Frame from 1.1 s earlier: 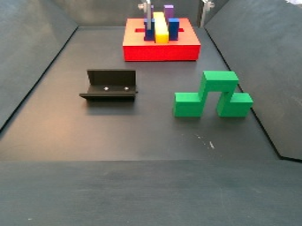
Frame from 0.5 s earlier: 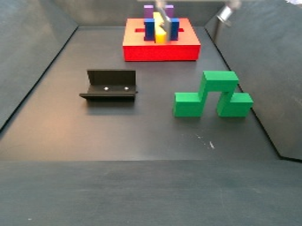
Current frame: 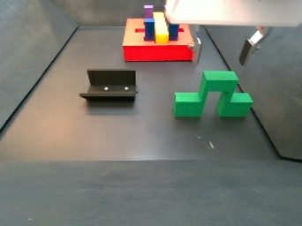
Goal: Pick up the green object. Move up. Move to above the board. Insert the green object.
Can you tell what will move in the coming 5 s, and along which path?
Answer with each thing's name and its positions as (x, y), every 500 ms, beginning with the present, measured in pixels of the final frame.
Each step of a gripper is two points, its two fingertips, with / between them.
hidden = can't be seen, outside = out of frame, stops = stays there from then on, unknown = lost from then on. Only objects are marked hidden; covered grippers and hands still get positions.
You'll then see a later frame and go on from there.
green arch-shaped block: (214, 95) (214, 95) (214, 95) (214, 95) (214, 95) (216, 95) (218, 94) (218, 93) (220, 92) (225, 85) (240, 41)
gripper: (195, 61)/(239, 63) (197, 69)/(240, 70) (199, 78)/(240, 79) (198, 87)/(239, 87) (199, 91)/(238, 91) (199, 93)/(239, 93) (209, 92)/(227, 91) (207, 90)/(225, 90) (212, 89)/(230, 89) (216, 82)/(234, 82) (235, 26)/(258, 25)

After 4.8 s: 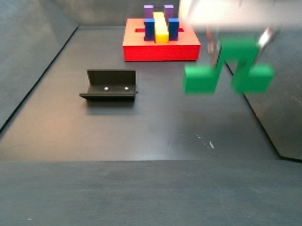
green arch-shaped block: (230, 67) (255, 1) hidden hidden hidden hidden (158, 0) (158, 1) (160, 7) (159, 13) (160, 16)
gripper: (221, 63)/(241, 63) outside outside outside outside outside outside outside (153, 1)/(165, 0) (152, 5)/(164, 5) (153, 10)/(164, 10)

